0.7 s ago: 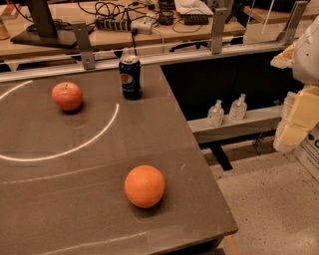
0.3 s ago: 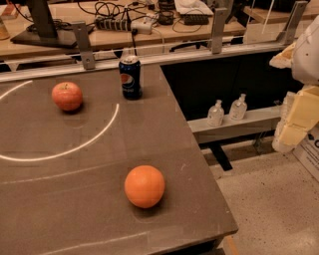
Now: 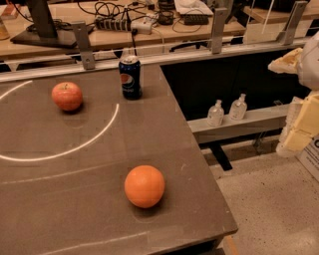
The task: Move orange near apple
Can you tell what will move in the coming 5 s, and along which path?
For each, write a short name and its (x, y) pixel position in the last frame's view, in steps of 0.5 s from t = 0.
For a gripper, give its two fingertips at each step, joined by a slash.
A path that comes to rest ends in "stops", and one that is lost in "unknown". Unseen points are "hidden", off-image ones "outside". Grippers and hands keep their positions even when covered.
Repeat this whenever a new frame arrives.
robot gripper: (270, 67)/(282, 152) (247, 95)/(269, 182) (230, 105)/(258, 194) (209, 112)/(241, 209) (188, 132)/(215, 237) (174, 145)/(192, 249) (164, 143)/(177, 242) (154, 145)/(163, 234) (143, 157)/(147, 223) (138, 167)/(137, 215) (140, 166)/(137, 211)

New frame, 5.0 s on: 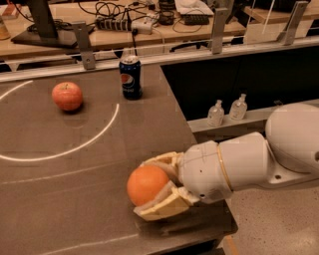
orange: (149, 187) (143, 175) (135, 164) (126, 149) (117, 127) (105, 113) (93, 106) (88, 106) (83, 106) stops
robot gripper: (140, 166)/(137, 211) (136, 154)/(128, 198) (131, 143)/(119, 186) (124, 129)/(110, 169) (118, 109)/(99, 143) (108, 99)/(90, 128) (96, 93)/(79, 120) (91, 93)/(75, 119) (86, 93)/(70, 119) (95, 90)/(69, 131) (107, 84)/(70, 142)

